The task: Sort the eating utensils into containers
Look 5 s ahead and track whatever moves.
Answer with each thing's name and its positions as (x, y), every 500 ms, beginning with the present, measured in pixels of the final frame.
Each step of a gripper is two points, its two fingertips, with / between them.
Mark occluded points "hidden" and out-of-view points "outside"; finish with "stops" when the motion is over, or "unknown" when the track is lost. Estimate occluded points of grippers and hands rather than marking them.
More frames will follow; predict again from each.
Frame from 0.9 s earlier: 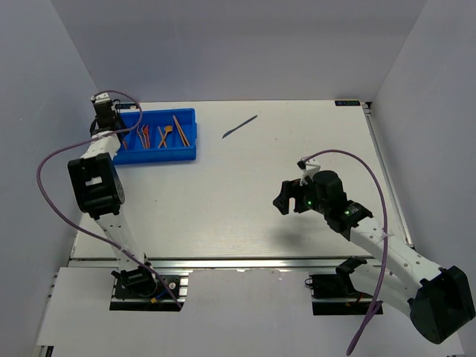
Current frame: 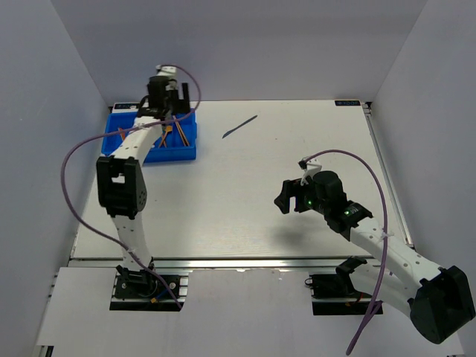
dark blue plastic knife: (239, 127) (239, 127) (239, 128) (241, 131) (240, 136) (234, 146) (209, 138) (161, 132) (126, 132) (123, 135) (122, 137)
robot's left gripper: (163, 104)/(185, 104) (226, 115)/(243, 122) (231, 118)/(247, 124) (245, 121)/(254, 126) (249, 127)/(250, 127) (237, 142)/(237, 142) (223, 131)/(224, 131) (131, 115)/(131, 115) (119, 116)/(119, 116) (107, 110)/(107, 110) (110, 113)/(111, 113)

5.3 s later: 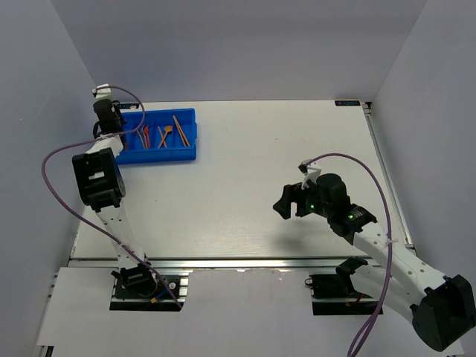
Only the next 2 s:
robot's left gripper: (112, 115)/(113, 115) (113, 126)/(114, 126) (106, 122)/(120, 118) (115, 87)/(138, 76) (94, 174)/(120, 159)
robot's right gripper: (274, 206)/(292, 199) (274, 206)/(292, 199) (274, 206)/(292, 199) (282, 194)/(303, 190) (316, 178)/(343, 177)

